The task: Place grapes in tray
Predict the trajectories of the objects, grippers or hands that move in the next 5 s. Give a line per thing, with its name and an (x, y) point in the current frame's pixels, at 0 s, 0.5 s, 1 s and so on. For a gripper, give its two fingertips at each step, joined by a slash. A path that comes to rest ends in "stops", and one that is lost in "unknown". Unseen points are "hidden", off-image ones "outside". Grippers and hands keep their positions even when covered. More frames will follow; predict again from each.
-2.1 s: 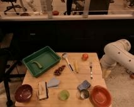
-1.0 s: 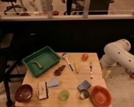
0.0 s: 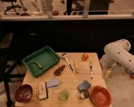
robot's right gripper: (104, 78)/(100, 63) (103, 77)/(99, 63) (95, 76)/(89, 62) (89, 76)/(83, 61) (84, 76)/(78, 63) (84, 76)/(77, 62) (77, 70)/(73, 57) (71, 69)/(68, 56) (66, 69)/(63, 57) (66, 69)/(63, 57) (65, 71)/(61, 59)

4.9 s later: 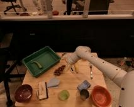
bunch of dark red grapes: (60, 70) (60, 70) (60, 70) (59, 71) (59, 70) (58, 67) (56, 63) (54, 61) (54, 61) (53, 59) (50, 56)
robot's right gripper: (65, 71)/(62, 59) (64, 73)/(60, 61) (61, 73)/(58, 64) (60, 71)/(59, 68) (60, 68)/(59, 67) (58, 65)/(58, 64) (56, 61)/(56, 60) (54, 59)/(54, 57) (54, 59)/(54, 57) (53, 57)/(53, 56) (50, 54)/(50, 53)

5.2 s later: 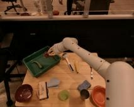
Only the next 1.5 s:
robot's right gripper: (49, 54)/(49, 52) (50, 54)/(49, 52) (51, 58)/(48, 49) (52, 59)/(48, 47)

